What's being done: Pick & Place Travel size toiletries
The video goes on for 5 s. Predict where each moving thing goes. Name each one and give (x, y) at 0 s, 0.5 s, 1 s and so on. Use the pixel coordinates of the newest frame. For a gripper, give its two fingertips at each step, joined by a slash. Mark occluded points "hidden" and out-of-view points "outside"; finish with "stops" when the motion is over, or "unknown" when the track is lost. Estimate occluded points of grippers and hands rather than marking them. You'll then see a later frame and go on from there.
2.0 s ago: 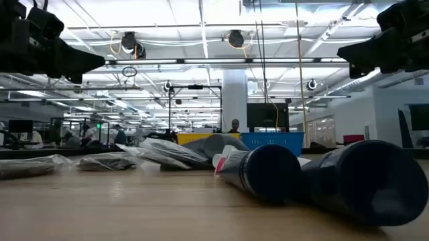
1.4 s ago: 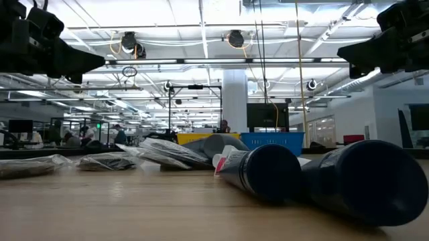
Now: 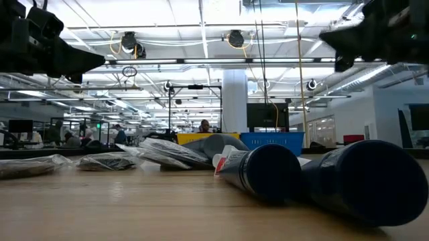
red and white toothpaste tube: (236, 162) (236, 162) (240, 159) (259, 145) (268, 107) (258, 107) (256, 116) (261, 131) hidden hidden hidden
plastic-wrapped dark toiletry: (176, 153) (175, 153) (173, 152) (168, 152) stops
plastic-wrapped dark toiletry: (156, 157) (156, 157) (154, 157) (148, 155) (144, 155) stops
white toothpaste tube: (248, 163) (240, 162) (234, 161) (238, 162) stops
robot's left gripper: (106, 60)/(105, 60) (106, 60)/(105, 59) (106, 60)/(105, 59) (106, 60)/(105, 59) (106, 60)/(105, 59) (106, 60)/(105, 59) (106, 60)/(105, 59) (106, 59)/(105, 59) (106, 60)/(105, 59) (106, 60)/(105, 59) (106, 52)/(105, 51)
robot's right gripper: (317, 44)/(317, 44) (296, 125)/(288, 128) (300, 167)/(277, 166) (282, 162)/(276, 161) (253, 85)/(253, 86) (257, 106)/(258, 105) (256, 118)/(257, 115) (260, 131)/(261, 128) (253, 119)/(256, 116) (223, 90)/(224, 91) (258, 99)/(257, 102)

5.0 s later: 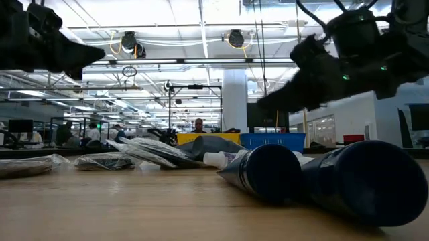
plastic-wrapped dark toiletry: (165, 152) (165, 152) (165, 152) (165, 152) (166, 152) (169, 132) (180, 104) (205, 110) (210, 126) hidden hidden
white toothpaste tube: (240, 162) (240, 162) (240, 162) (240, 162) (240, 162) (245, 162) (252, 161) stops
robot's left gripper: (106, 52)/(105, 51) (115, 32)/(114, 31) (158, 71)/(158, 70) (163, 114)/(163, 111) (158, 155)/(158, 143) (159, 145)/(159, 143) (181, 88)/(181, 87) (200, 106)/(201, 106) (205, 120)/(206, 119) (199, 120)/(204, 119) (206, 120)/(206, 120)
robot's right gripper: (258, 99)/(257, 102) (255, 120)/(255, 122) (239, 137)/(241, 138) (241, 143)/(242, 144) (241, 144)/(243, 145) (241, 145)/(243, 146) stops

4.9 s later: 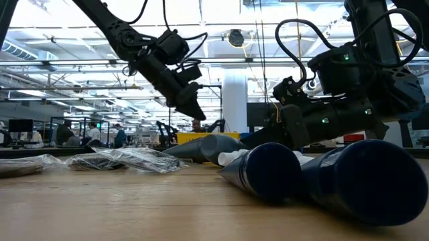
gray bottle: (192, 151) (192, 151) (190, 151) (188, 151) (196, 151) (206, 150) (216, 149) (213, 149) (212, 147) (214, 133) (215, 103)
robot's left gripper: (204, 119)/(205, 119) (210, 119)/(210, 119) (209, 137)/(205, 138) (205, 165)/(201, 169) (214, 122)/(214, 124) (222, 94)/(224, 94) (247, 62)/(246, 54) (222, 110)/(228, 110) (211, 145)/(228, 151) (223, 154)/(233, 156) (222, 109)/(230, 110)
robot's right gripper: (242, 148)/(244, 148) (243, 149)/(244, 149) (243, 150)/(244, 150) (243, 150)/(245, 151) (243, 150)/(245, 151) (243, 150)/(245, 150) (246, 147)/(247, 147) (292, 128)/(294, 129) (273, 142)/(276, 142) (272, 147)/(274, 146) (272, 147)/(275, 146)

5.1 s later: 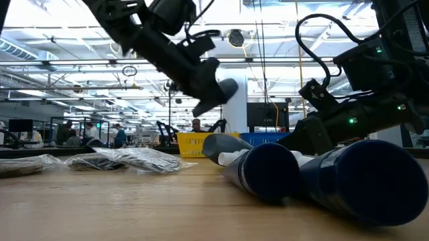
gray bottle: (216, 96) (212, 99) (212, 127) hidden hidden hidden hidden hidden hidden hidden hidden
robot's left gripper: (218, 101)/(225, 101) (215, 104)/(220, 106) (215, 128)/(217, 133) (213, 131)/(216, 137) (211, 112)/(213, 114) (193, 112)/(194, 111) (162, 120)/(165, 118) (147, 140)/(152, 140) (150, 141)/(154, 141) stops
robot's right gripper: (272, 147)/(275, 146) (272, 147)/(274, 146) (272, 148)/(275, 146) (272, 148)/(275, 147) (272, 148)/(275, 147) (273, 150)/(275, 149) (260, 143)/(263, 144) (214, 131)/(216, 133) (184, 129)/(190, 145) (166, 137)/(171, 154) (156, 151)/(159, 160)

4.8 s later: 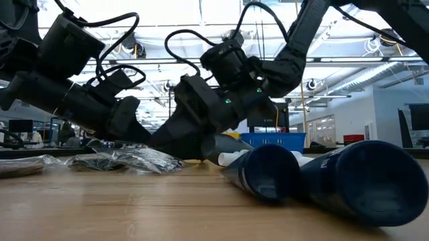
plastic-wrapped dark toiletry: (143, 160) (147, 159) (176, 135) (209, 102) (204, 128) (207, 131) (210, 134) hidden hidden hidden hidden
navy tube with silver stripes: (261, 173) (261, 173) (261, 173) (261, 173) (261, 173) (261, 173) (261, 173) (261, 173) (261, 173) (257, 173) (251, 172)
robot's right gripper: (155, 144)/(160, 159) (161, 157)/(161, 158) (188, 115)/(188, 115) (221, 93)/(221, 93) (218, 115)/(218, 115) (220, 122)/(224, 123) (212, 125)/(221, 128) (214, 116)/(223, 117) (220, 89)/(219, 97) (269, 74)/(244, 108) (302, 128)/(239, 140)

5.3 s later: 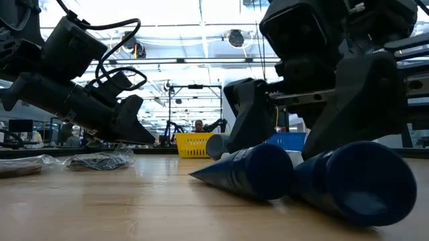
navy tube: (351, 183) (359, 183) (343, 180) (316, 148) (275, 72) (272, 98) (270, 123) (269, 130) (268, 133) hidden hidden
robot's right gripper: (293, 132)/(230, 135) (387, 88)/(278, 113) (395, 188)/(285, 176) (355, 156)/(303, 162) (260, 70)/(249, 72) (247, 111)/(246, 104) (264, 131)/(263, 127) (263, 133)/(263, 131) (261, 133)/(261, 131) (267, 139)/(267, 137) (262, 135)/(263, 131)

